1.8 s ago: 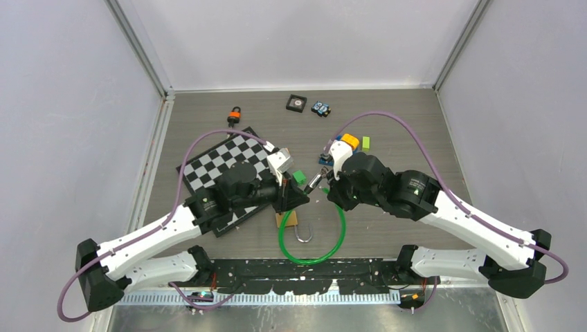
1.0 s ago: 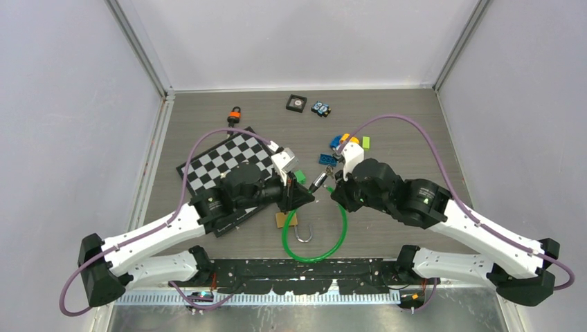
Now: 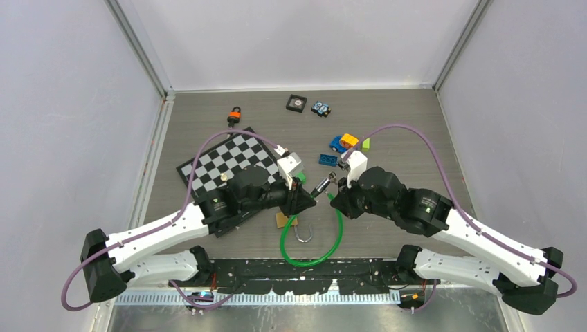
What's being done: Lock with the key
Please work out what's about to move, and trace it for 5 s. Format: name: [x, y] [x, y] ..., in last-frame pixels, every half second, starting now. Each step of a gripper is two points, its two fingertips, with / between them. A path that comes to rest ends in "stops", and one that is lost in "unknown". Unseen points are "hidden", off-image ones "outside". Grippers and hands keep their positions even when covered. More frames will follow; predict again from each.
green cable lock: [311, 226] [308, 227] [309, 230] [303, 230] [295, 230] [293, 230] [293, 229] [293, 229] [293, 230] [289, 234] [285, 240]
small silver keys: [333, 176] [324, 173] [322, 177] [320, 179] [318, 180] [317, 181] [318, 180] [318, 181] [313, 191] [311, 201] [307, 214]
robot's left gripper: [314, 200]/[316, 203] [313, 208]/[315, 212] [311, 210]/[312, 213] [302, 203]/[307, 212] [298, 196]/[304, 205] [298, 196]/[300, 199] [299, 197]/[301, 200] [299, 197]/[302, 201] [296, 203]/[298, 206] [291, 212]/[293, 215] [291, 220]/[292, 224]
robot's right gripper: [334, 200]/[336, 200] [326, 198]/[327, 198] [327, 201]/[328, 200] [323, 199]/[324, 199] [318, 204]/[319, 203] [317, 205]/[318, 204] [319, 202]/[320, 202] [318, 202]/[319, 201] [312, 207]/[317, 202] [319, 204]/[327, 196] [311, 213]/[316, 207]

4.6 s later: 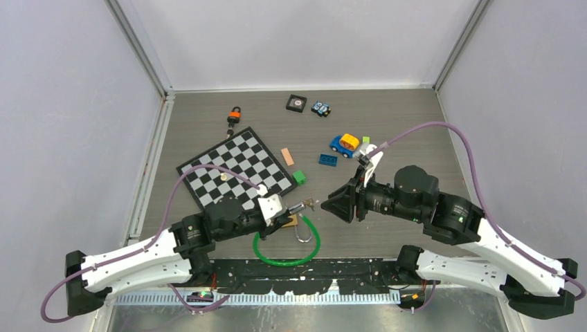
green cable lock: [287, 236] [285, 241] [284, 242] [283, 243] [280, 240] [276, 234] [272, 225] [273, 220] [275, 216] [276, 219] [278, 227]
small silver keys: [311, 204] [308, 215] [308, 219] [309, 220] [309, 220] [307, 217] [303, 211] [300, 206] [302, 199] [304, 204] [309, 213]
robot's left gripper: [291, 214]/[293, 218] [291, 221]/[292, 225] [291, 222]/[292, 226] [291, 224]/[291, 228] [290, 222]/[290, 227] [284, 211]/[285, 215] [277, 201]/[278, 205] [276, 200]/[277, 204] [278, 196]/[279, 200] [279, 198]/[280, 202] [286, 208]/[287, 212]
robot's right gripper: [321, 204]/[327, 196] [310, 213]/[314, 209] [310, 213]/[313, 209] [311, 213]/[313, 210] [309, 213]/[310, 212] [307, 208]/[307, 208] [303, 204]/[304, 204] [304, 203]/[304, 204] [310, 189]/[317, 200] [330, 196]/[336, 181] [323, 213]/[321, 195]

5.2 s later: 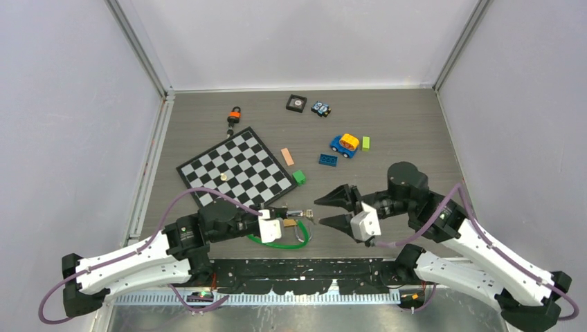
green cable lock: [278, 229] [278, 229] [278, 229] [278, 228] [278, 226] [278, 224] [279, 220] [279, 218] [276, 217] [274, 216] [278, 219]
small silver keys: [310, 216] [308, 216] [308, 216] [307, 213] [305, 211] [304, 208] [301, 203] [301, 199] [302, 195] [304, 191] [306, 197]
robot's left gripper: [287, 210]/[288, 214] [288, 210]/[288, 214] [288, 211]/[289, 215] [288, 211]/[288, 215] [286, 209]/[287, 213] [283, 204]/[284, 209] [281, 198]/[282, 203] [280, 198]/[282, 202] [280, 195]/[282, 199] [284, 194]/[286, 198] [288, 199]/[289, 203]
robot's right gripper: [319, 221]/[314, 203] [313, 226]/[307, 215] [310, 217]/[307, 210] [309, 216]/[308, 215] [311, 226]/[307, 212] [316, 226]/[321, 193] [303, 220]/[312, 198] [294, 220]/[298, 206] [295, 216]/[295, 216] [294, 213]/[294, 210] [294, 214]/[296, 206]

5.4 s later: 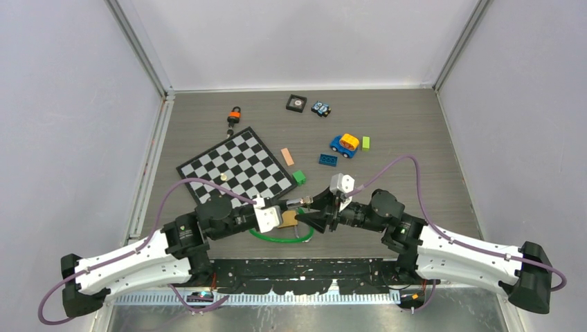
small silver keys: [307, 202] [303, 199] [300, 201] [299, 203] [299, 205] [299, 207] [298, 210] [299, 212] [302, 214] [311, 212] [331, 201]
robot's left gripper: [289, 201]/[290, 206] [281, 200]/[282, 204] [280, 200]/[281, 205] [279, 202]/[281, 206] [280, 204]/[281, 208] [281, 206]/[282, 210] [281, 207]/[282, 211] [280, 210]/[281, 214] [282, 211]/[283, 215] [285, 210]/[286, 215] [281, 206]/[282, 210]
robot's right gripper: [296, 216]/[299, 204] [305, 218]/[309, 206] [316, 195]/[322, 189] [311, 186]/[317, 184] [303, 203]/[309, 202] [303, 205]/[305, 205] [303, 207]/[303, 207] [302, 210]/[302, 210] [306, 212]/[306, 212] [315, 212]/[315, 212] [342, 194]/[342, 194]

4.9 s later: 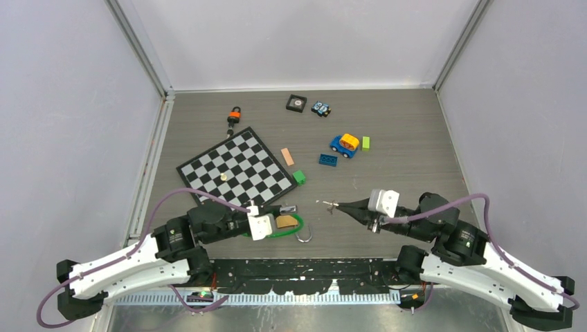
green cable lock: [274, 222] [271, 216] [269, 211] [287, 205] [330, 196] [366, 190] [368, 198] [364, 204] stops
small silver keys: [329, 205] [337, 187] [347, 199] [351, 205] stops
robot's left gripper: [281, 207]/[282, 211] [276, 199]/[278, 203] [267, 187]/[270, 190] [273, 181]/[276, 184] [304, 172]/[307, 173] [361, 168]/[364, 168] [350, 175]/[365, 175] [335, 181]/[360, 181] [312, 171]/[340, 171] [250, 174]/[280, 172] [248, 199]/[277, 197]
robot's right gripper: [336, 204]/[336, 204] [341, 187]/[341, 187] [354, 197]/[356, 198] [345, 183]/[358, 186] [368, 173]/[384, 178] [386, 172]/[398, 178] [379, 177]/[391, 183] [376, 178]/[387, 185] [378, 180]/[391, 187] [368, 190]/[383, 196] [359, 195]/[375, 201]

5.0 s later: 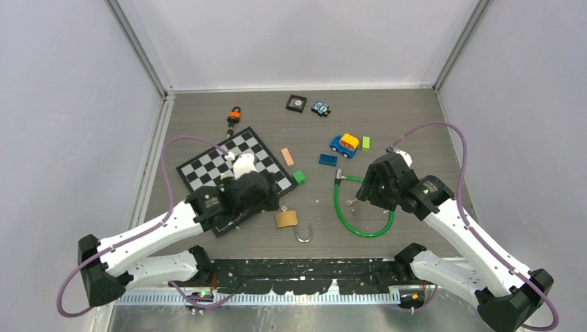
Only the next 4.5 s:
brass padlock: [293, 225] [293, 225] [293, 225] [293, 225] [293, 225] [293, 225] [295, 223] [300, 218] [305, 216] [310, 222]
robot's left gripper: [248, 200]/[277, 198] [275, 215]/[304, 213] [272, 217]/[299, 213] [271, 220]/[298, 214] [272, 226]/[298, 222] [275, 223]/[299, 219] [280, 221]/[297, 219] [279, 212]/[297, 212] [294, 208]/[311, 215] [300, 210]/[316, 219]
robot's right gripper: [359, 195]/[375, 201] [355, 198]/[370, 204] [356, 200]/[371, 206] [356, 201]/[371, 207] [356, 202]/[372, 208] [358, 203]/[374, 208] [359, 203]/[374, 208] [357, 202]/[371, 207] [339, 195]/[349, 197] [325, 198]/[333, 201]

